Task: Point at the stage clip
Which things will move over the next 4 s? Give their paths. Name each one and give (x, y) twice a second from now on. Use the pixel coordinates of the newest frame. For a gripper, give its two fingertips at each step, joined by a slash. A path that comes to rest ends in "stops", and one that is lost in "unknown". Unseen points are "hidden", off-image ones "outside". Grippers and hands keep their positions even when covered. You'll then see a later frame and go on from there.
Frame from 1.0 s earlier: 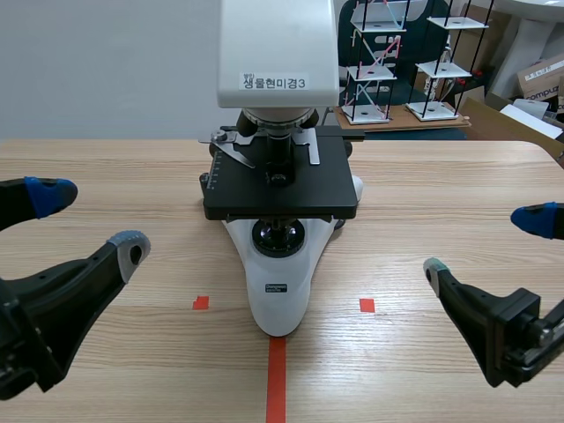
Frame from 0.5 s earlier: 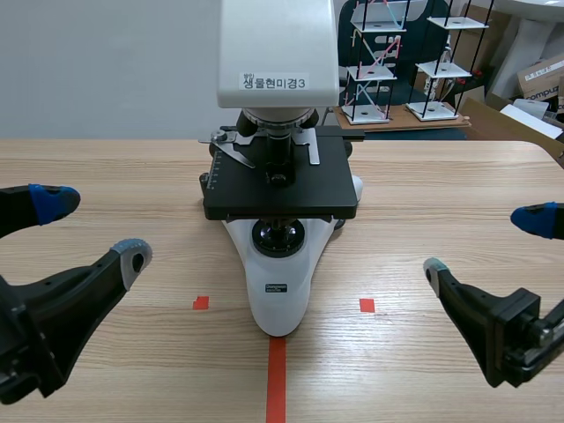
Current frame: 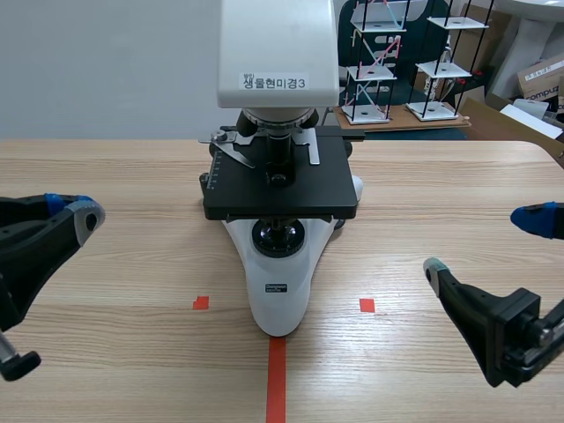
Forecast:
robot's left gripper: (89, 209)/(89, 209) (67, 121)/(67, 121) (139, 130)/(139, 130) (168, 127)/(168, 127) (173, 125)/(173, 125) stops

